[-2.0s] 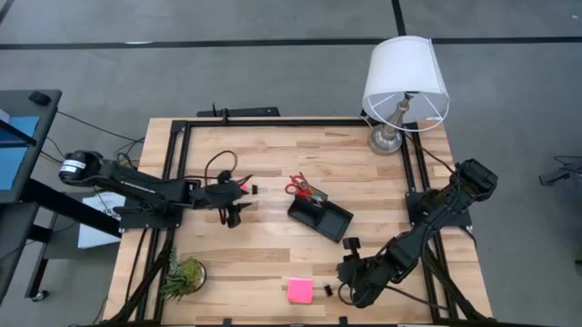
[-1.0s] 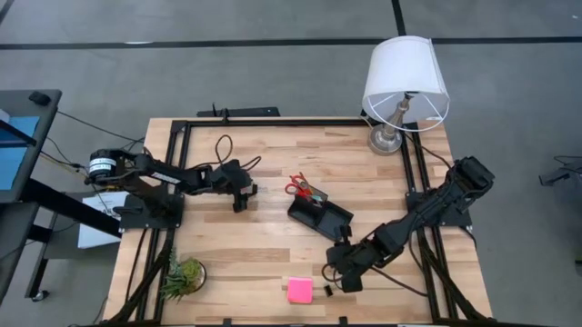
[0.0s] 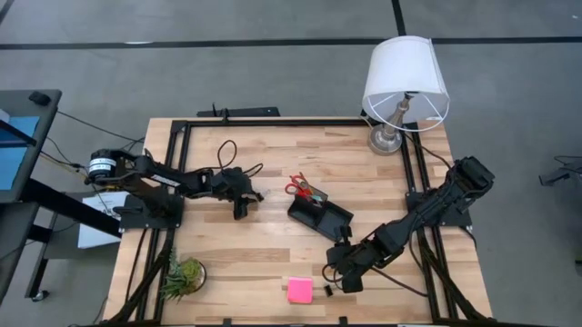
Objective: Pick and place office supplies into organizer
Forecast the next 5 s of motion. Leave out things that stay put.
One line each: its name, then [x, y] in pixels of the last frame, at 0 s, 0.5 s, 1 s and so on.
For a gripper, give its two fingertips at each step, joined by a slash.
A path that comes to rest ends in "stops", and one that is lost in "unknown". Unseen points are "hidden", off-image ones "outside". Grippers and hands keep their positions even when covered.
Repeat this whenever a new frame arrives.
black binder clip: [260, 196] [260, 197] [261, 198] [261, 199] [262, 200] hidden hidden hidden hidden hidden [306, 215]
robot's left gripper: [257, 193]/[258, 199] [257, 195]/[260, 205] [260, 192]/[265, 202] [262, 193]/[269, 202] [260, 196]/[266, 206] [262, 197]/[266, 202] [291, 206]/[293, 213] [299, 209]/[302, 216] [303, 207]/[309, 220] [289, 200]/[294, 214] [243, 183]/[251, 193]
robot's right gripper: [330, 265]/[330, 259] [330, 265]/[330, 260] [330, 265]/[330, 259] [331, 266]/[330, 260] [336, 279]/[335, 273] [337, 292]/[336, 286] stops

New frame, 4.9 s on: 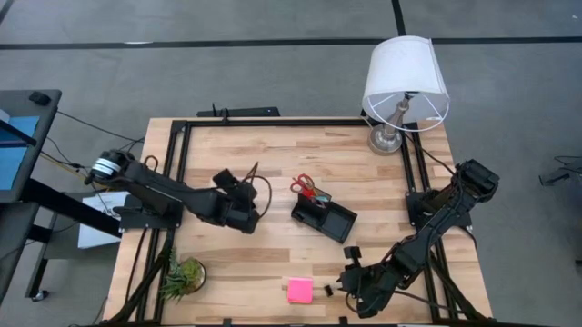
robot's left gripper: [247, 181]/[254, 192] [239, 185]/[245, 195] [237, 181]/[233, 192] [244, 180]/[237, 189] [241, 186]/[236, 193] [243, 185]/[237, 191] [244, 187]/[237, 192] [242, 191]/[238, 194] [257, 194]/[256, 195] [277, 211]/[277, 211] [281, 199]/[278, 205]
robot's right gripper: [338, 289]/[337, 283] [339, 288]/[337, 283] [335, 280]/[333, 275] [331, 274]/[330, 269] [332, 276]/[330, 270] [332, 276]/[331, 270] [332, 276]/[330, 270] [329, 271]/[327, 265] [326, 267]/[325, 261] [347, 296]/[345, 291] [347, 301]/[345, 295]

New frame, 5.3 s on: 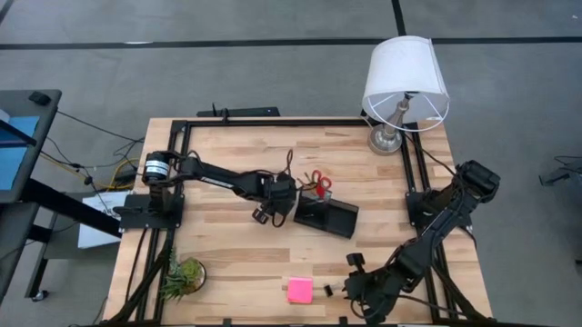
black binder clip: [308, 217] [310, 217] [311, 223] [316, 243] stops
black desk organizer: [326, 213] [327, 213] [328, 216] [331, 228] stops
red-handled scissors: [320, 184] [319, 185] [317, 195] [308, 220] [309, 218] [308, 218] [306, 224] stops
robot's left gripper: [282, 202]/[276, 210] [277, 215]/[276, 217] [273, 224]/[272, 225] [271, 240]/[271, 241] [273, 227]/[271, 234] [247, 214]/[246, 222] [238, 201]/[241, 209] [257, 221]/[262, 227] [264, 219]/[269, 225] [266, 217]/[272, 226] [270, 220]/[276, 229]
robot's right gripper: [345, 297]/[343, 291] [345, 296]/[343, 291] [345, 297]/[343, 291] [344, 297]/[342, 292] [344, 297]/[343, 291] [344, 297]/[343, 291] [344, 297]/[342, 291] [343, 297]/[342, 291] [339, 290]/[337, 284] stops

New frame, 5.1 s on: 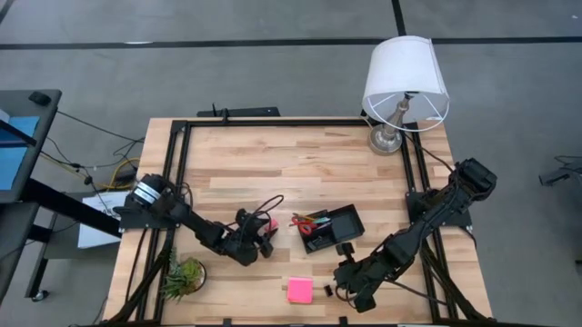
pink eraser: [270, 226] [270, 226] [272, 234] [286, 250] [307, 249] [318, 241] [322, 239] stops
robot's left gripper: [269, 220]/[276, 228] [269, 220]/[276, 229] [272, 223]/[273, 225] [292, 251]/[293, 254] [313, 244]/[314, 247] [321, 231]/[322, 240] [324, 238]/[325, 249] [288, 221]/[290, 230] [238, 200]/[239, 210] [237, 203]/[239, 212] [237, 208]/[239, 216]
robot's right gripper: [337, 286]/[335, 281] [337, 286]/[335, 281] [337, 286]/[335, 280] [337, 287]/[335, 281] [337, 288]/[335, 282] [347, 299]/[345, 293] [344, 295]/[342, 289] [332, 301]/[329, 295] [339, 303]/[336, 298] [350, 275]/[347, 269] [331, 257]/[329, 252]

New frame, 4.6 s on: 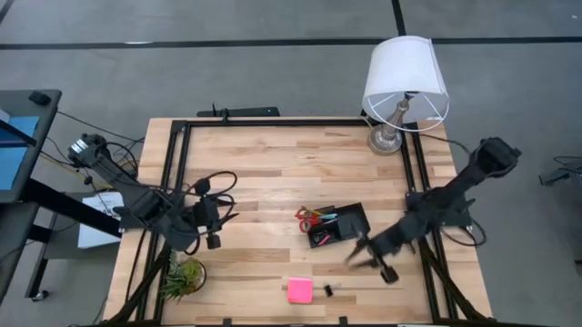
black binder clip: [328, 291] [328, 291] [328, 291] [328, 291] [328, 291] [328, 291] [328, 289] [326, 286] [325, 268] hidden hidden
robot's right gripper: [348, 272]/[344, 266] [327, 260]/[325, 255] [326, 282]/[323, 277] [327, 295]/[322, 287] [327, 298]/[319, 284] [328, 298]/[321, 283] [328, 296]/[322, 285] [324, 297]/[320, 288] [321, 271]/[318, 260] [316, 236]/[317, 227] [316, 233]/[317, 224]

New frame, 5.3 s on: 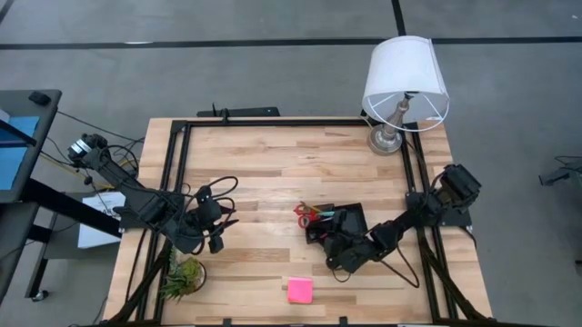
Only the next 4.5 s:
pink sticky note pad: [300, 290] [300, 290] [299, 289] [296, 286] [300, 279] [320, 256] [340, 233] [351, 219] [349, 220] [347, 223]
robot's left gripper: [237, 211]/[239, 219] [237, 211]/[239, 219] [237, 211]/[239, 219] [237, 213]/[239, 221] [237, 214]/[238, 222] [237, 214]/[238, 222] [237, 214]/[238, 222] [236, 214]/[238, 222] [236, 216]/[238, 224] [226, 239]/[225, 247]
robot's right gripper: [315, 236]/[316, 224] [314, 285]/[310, 270] [311, 307]/[306, 293] [304, 300]/[300, 285] [301, 287]/[300, 285] [329, 263]/[329, 262] [351, 224]/[351, 223] [355, 225]/[356, 219] [356, 229]/[359, 215] [364, 233]/[370, 217]

